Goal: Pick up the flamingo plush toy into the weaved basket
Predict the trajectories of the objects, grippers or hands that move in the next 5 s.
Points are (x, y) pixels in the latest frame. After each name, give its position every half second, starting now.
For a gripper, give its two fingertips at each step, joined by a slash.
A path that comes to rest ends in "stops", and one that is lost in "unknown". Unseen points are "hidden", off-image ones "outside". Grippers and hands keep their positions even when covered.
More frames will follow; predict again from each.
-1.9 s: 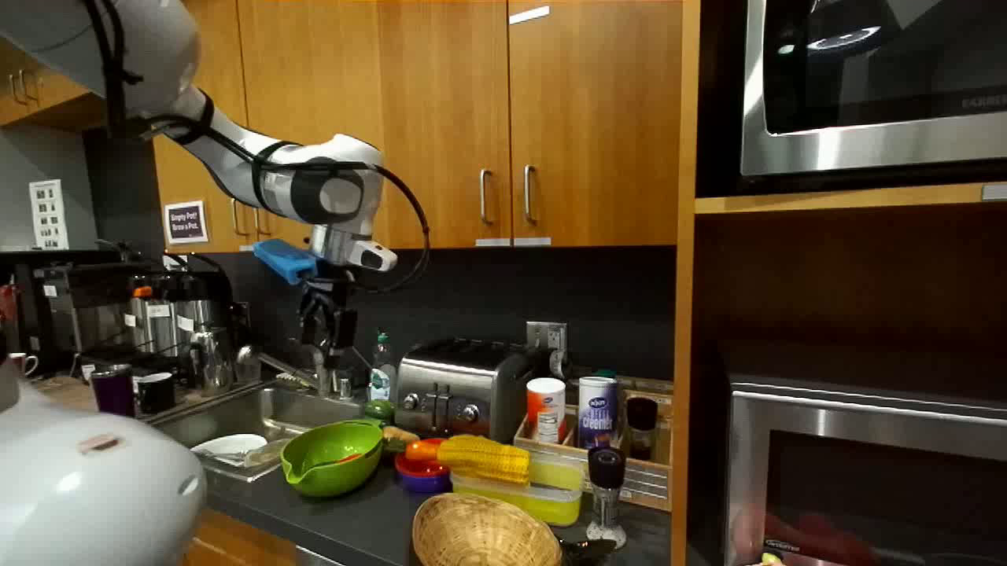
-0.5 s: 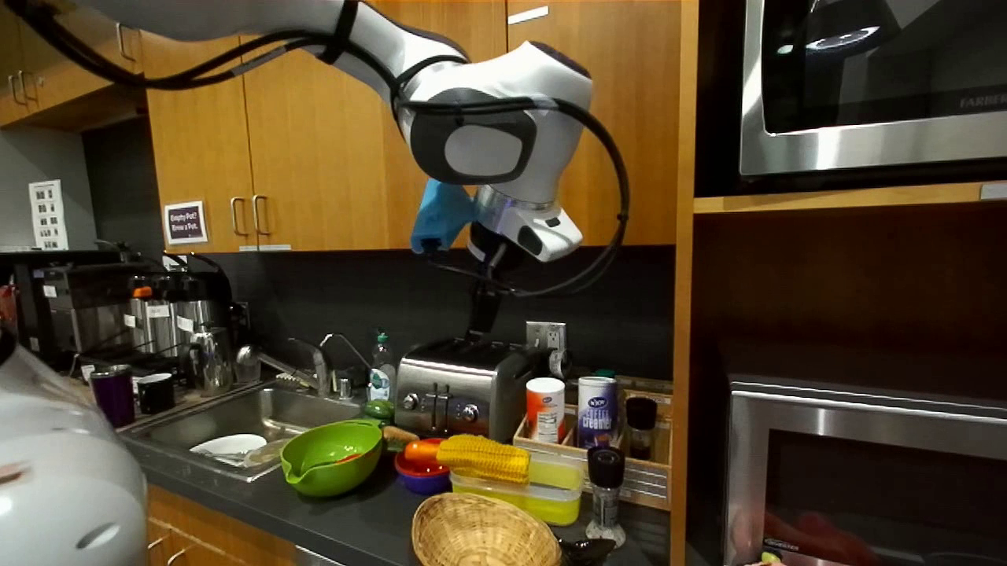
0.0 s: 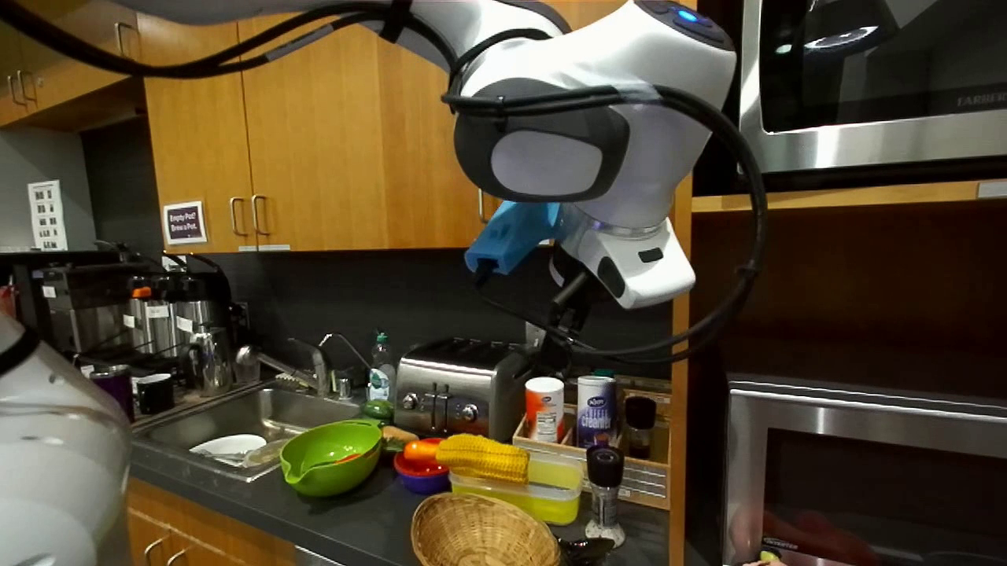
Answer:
black robot gripper: (533, 366)/(544, 377) (582, 378)/(592, 390) (670, 408)/(675, 423) (743, 465)/(750, 483) (772, 518)/(786, 541) (803, 552)/(826, 563) outside outside outside outside outside

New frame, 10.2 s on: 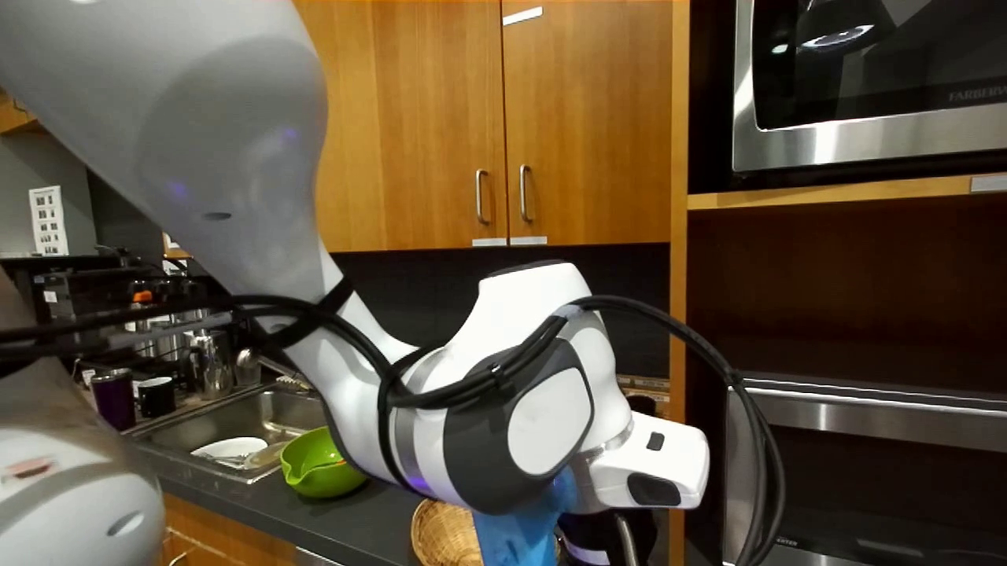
pink flamingo plush toy: hidden hidden (585, 561) (585, 556) (542, 505) (468, 470) (419, 481) (407, 497) (408, 510) (426, 505) (444, 501)
black robot gripper: outside outside (595, 564)/(606, 564) (595, 555)/(606, 561) (555, 488)/(566, 496) (487, 443)/(496, 450) (441, 454)/(450, 461) (432, 472)/(441, 478) (435, 487)/(443, 493) (447, 478)/(456, 483) (460, 469)/(470, 474)

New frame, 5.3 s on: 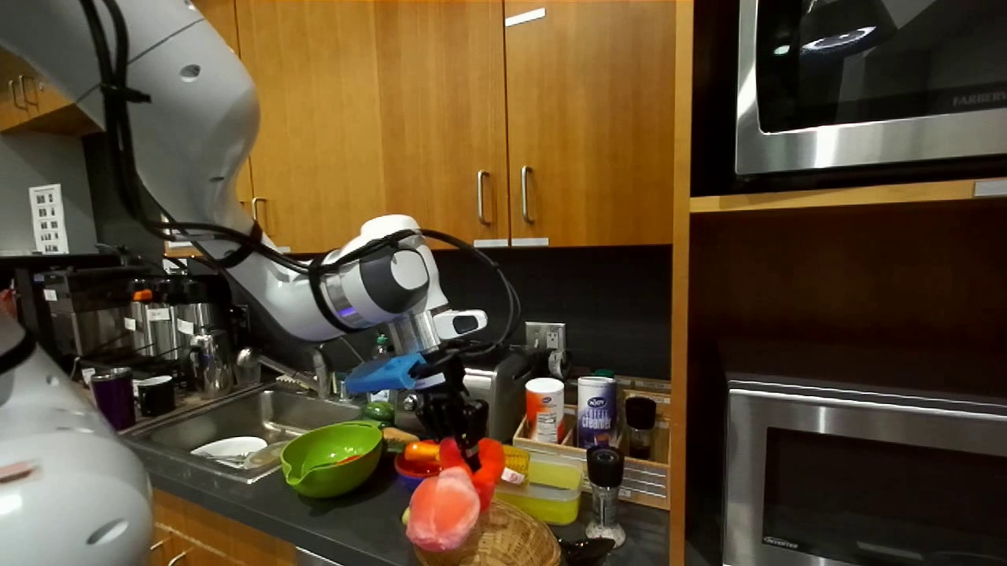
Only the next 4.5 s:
pink flamingo plush toy: (453, 498) (443, 506) (439, 502) (441, 497) (445, 491) (487, 492) (510, 503) (516, 516) stops
black robot gripper: (467, 464)/(477, 469) (456, 475)/(465, 478) (450, 471)/(460, 474) (452, 466)/(462, 469) (454, 459)/(464, 462) (471, 452)/(491, 452) (478, 445)/(511, 442) (477, 439)/(521, 433) (452, 461)/(493, 456) (357, 471)/(414, 463)

